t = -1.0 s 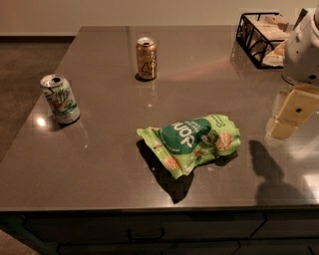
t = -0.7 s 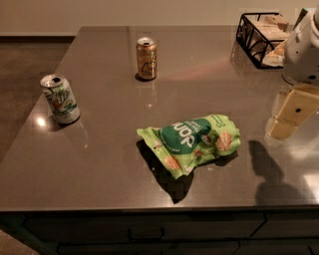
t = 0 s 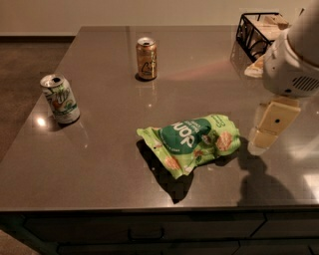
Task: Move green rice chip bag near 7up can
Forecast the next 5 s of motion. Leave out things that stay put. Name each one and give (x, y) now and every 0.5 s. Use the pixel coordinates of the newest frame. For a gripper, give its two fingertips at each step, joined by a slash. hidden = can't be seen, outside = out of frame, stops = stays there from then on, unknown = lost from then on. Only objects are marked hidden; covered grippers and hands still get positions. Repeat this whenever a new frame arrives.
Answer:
green rice chip bag: (190, 143) (190, 143) (190, 143) (189, 143) (189, 142) (185, 137) (177, 121) (161, 105) (146, 97) (136, 100) (129, 104)
robot gripper: (255, 152)/(246, 73) (240, 155)/(229, 81) (225, 158)/(213, 91) (218, 154)/(209, 103) (211, 151)/(205, 116) (203, 142)/(199, 121) (193, 125)/(192, 112) (177, 109)/(176, 96) (160, 101)/(161, 88) (150, 103)/(151, 90) (142, 108)/(143, 95)

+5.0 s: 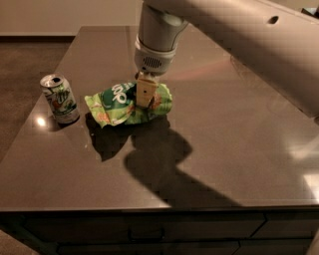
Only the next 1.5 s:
green rice chip bag: (129, 104) (127, 105) (131, 107) (135, 109)
robot gripper: (142, 108)/(143, 95) (140, 109)/(141, 96) (139, 113)/(140, 88) (138, 117)/(139, 80)

